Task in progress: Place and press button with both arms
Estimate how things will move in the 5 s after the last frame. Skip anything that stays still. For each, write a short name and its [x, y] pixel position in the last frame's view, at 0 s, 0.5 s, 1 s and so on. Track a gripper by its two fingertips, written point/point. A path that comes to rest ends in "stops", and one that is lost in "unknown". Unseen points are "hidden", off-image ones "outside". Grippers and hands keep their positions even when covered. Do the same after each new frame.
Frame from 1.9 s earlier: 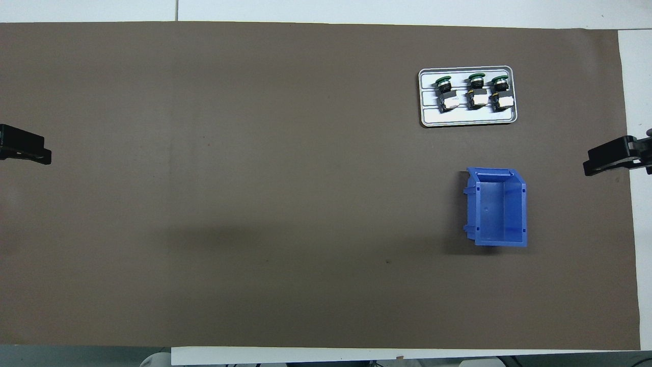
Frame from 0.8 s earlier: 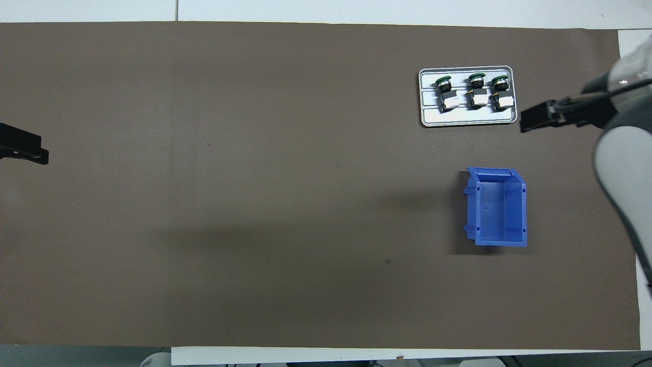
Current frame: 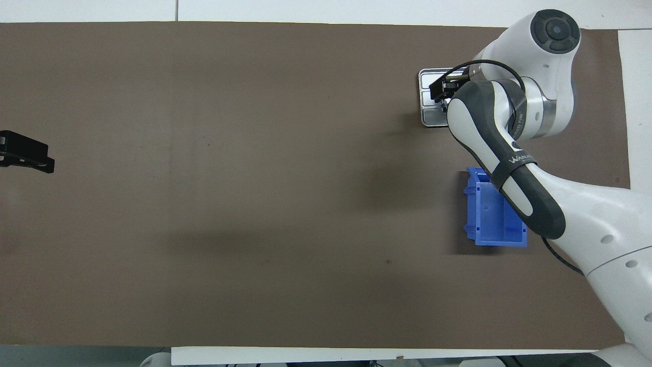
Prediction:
green push button: [446, 94] hidden hidden hidden hidden hidden hidden hidden [311, 195] stops
robot's left gripper: [46, 166]/outside [52, 167]/outside [53, 167]/outside [54, 167]/outside [48, 168]/outside [49, 168]/outside [49, 168]/outside [49, 168]/outside [49, 167]/outside [78, 160]/[20, 183] [165, 160]/[128, 199]
robot's right gripper: [472, 96]/[436, 98] [462, 99]/[431, 104] [456, 102]/[441, 106] [430, 123]/[412, 123] [351, 175]/[334, 167] [302, 198]/[294, 183] [302, 203]/[299, 188] [306, 202]/[300, 168] [407, 155]/[393, 110] [557, 161]/[517, 120] outside/[593, 161]

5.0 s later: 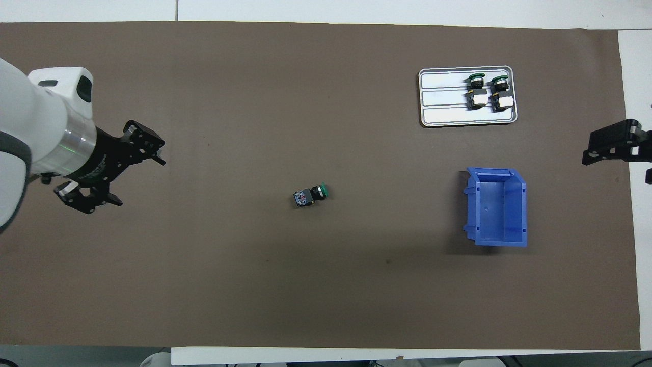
green push button: [311, 195] [311, 195] [311, 195] [311, 195] hidden hidden hidden hidden hidden [303, 177] [303, 179]
robot's left gripper: [158, 161]/[119, 198] [250, 170]/[235, 212] [283, 169]/[285, 208] [305, 179]/[312, 215] [312, 182]/[320, 217] [312, 180]/[321, 215] [312, 180]/[321, 213] [315, 188]/[320, 205] [316, 180]/[320, 191] [286, 167]/[289, 180] [302, 170]/[305, 183]

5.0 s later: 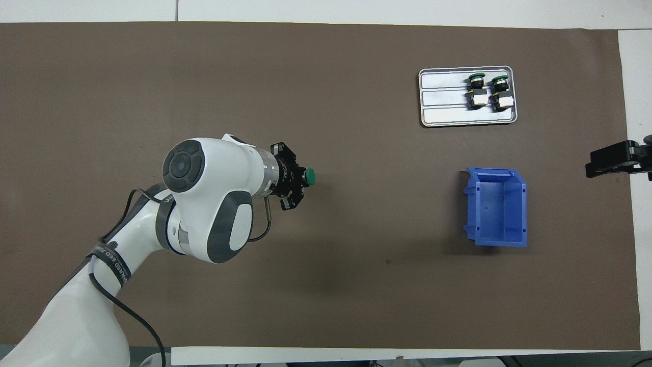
green push button: [303, 178] [308, 181] [291, 185] [285, 191] [289, 194] [289, 196] [288, 196] [287, 196] [287, 197] [285, 198] [278, 201]
robot's left gripper: [301, 170]/[303, 183] [308, 173]/[310, 186] [290, 176]/[289, 190] [285, 182]/[284, 196] [288, 186]/[288, 200] [291, 191]/[291, 204] [287, 188]/[287, 201] [287, 189]/[287, 202] [286, 190]/[287, 202] [286, 189]/[286, 203] [276, 177]/[278, 213]

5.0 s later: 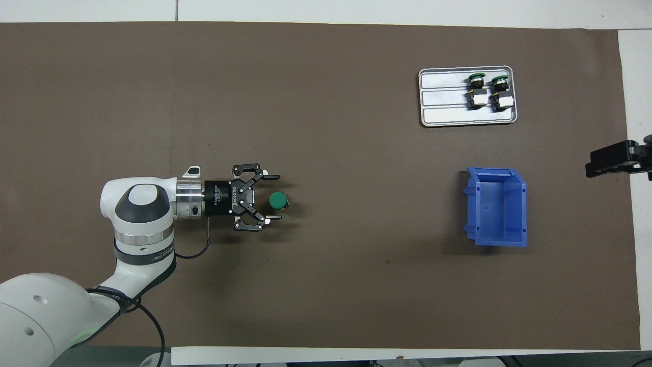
robot's left gripper: [276, 177]/[278, 213] [272, 170]/[274, 208] [265, 176]/[262, 215] [264, 169]/[247, 205] [280, 184]/[249, 208] [273, 187]/[260, 193] [273, 190]/[271, 191] [274, 200]/[273, 200] stops

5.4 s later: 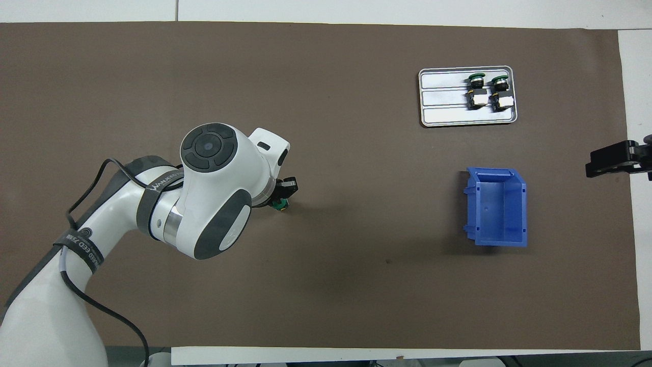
robot's left gripper: [277, 198]/[270, 200] [262, 175]/[231, 187] [179, 160]/[134, 174] [84, 159]/[32, 170] [61, 170]/[4, 181] [52, 158]/outside [52, 157]/outside [54, 158]/outside [54, 159]/outside [52, 159]/outside [49, 158]/outside
robot's right gripper: [650, 173]/[591, 170] outside/[595, 179] [549, 171]/[494, 177] [339, 165]/[288, 166] [286, 172]/[245, 179] [292, 183]/[255, 195] [296, 189]/[263, 201] [287, 197]/[268, 204] [296, 181]/[282, 185] [443, 163]/[427, 167] [504, 189]/[489, 191]

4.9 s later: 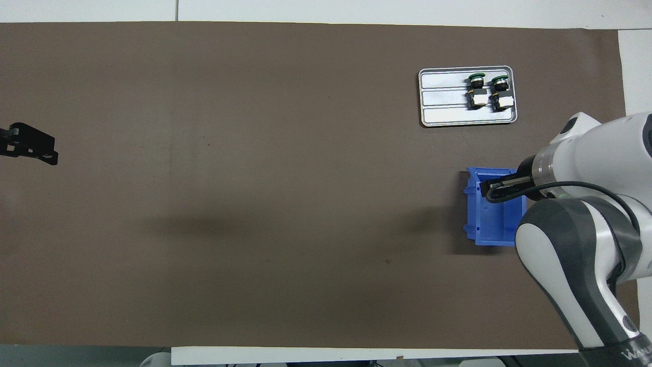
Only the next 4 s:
robot's right gripper: [505, 187]/[490, 190] [512, 194]/[498, 195] [507, 197]/[493, 198] [503, 198]/[488, 199] [509, 196]/[484, 198] [531, 184]/[496, 186] [647, 161]/[588, 162] outside/[600, 144] unknown

